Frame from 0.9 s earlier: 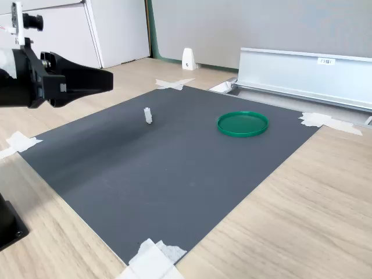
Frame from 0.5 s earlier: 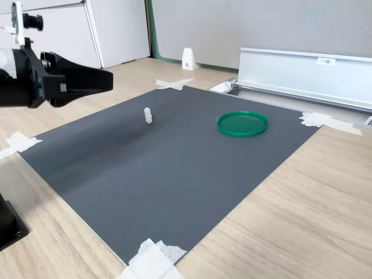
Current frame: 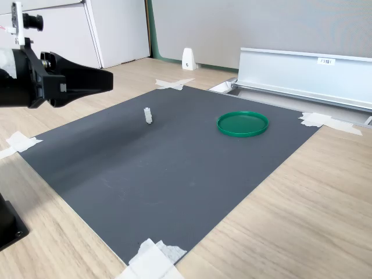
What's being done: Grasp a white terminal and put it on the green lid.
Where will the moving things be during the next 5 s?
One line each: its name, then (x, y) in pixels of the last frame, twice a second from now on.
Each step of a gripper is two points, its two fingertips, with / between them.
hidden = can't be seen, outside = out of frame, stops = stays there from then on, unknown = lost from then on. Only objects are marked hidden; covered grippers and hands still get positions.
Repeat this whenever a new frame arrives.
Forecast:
white terminal block: (148, 116) (148, 116) (148, 116) (148, 116) (148, 116) (148, 116) (148, 116) (148, 116) (148, 116) (147, 110) (193, 94)
gripper: (106, 79)/(106, 79) (106, 79)/(106, 79) (106, 79)/(106, 79) (113, 51)/(113, 51) (130, 58)/(130, 58) (148, 81)/(157, 82) (116, 79)/(144, 84) (132, 100)/(160, 105) (136, 112)/(161, 118) (145, 115)/(149, 116) (192, 94)/(197, 95)

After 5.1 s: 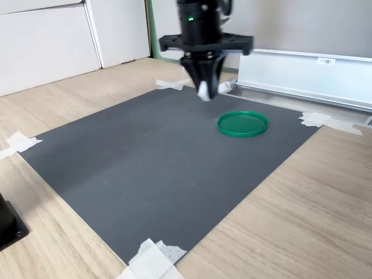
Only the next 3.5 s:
white terminal block: (205, 91) (241, 111) (237, 121) stops
gripper: (208, 90)/(214, 91) (241, 111)/(247, 112) (232, 114)/(256, 118) (226, 63)/(262, 62) outside (119, 30)/(119, 30) (109, 68)/(109, 68) (105, 83)/(105, 83)

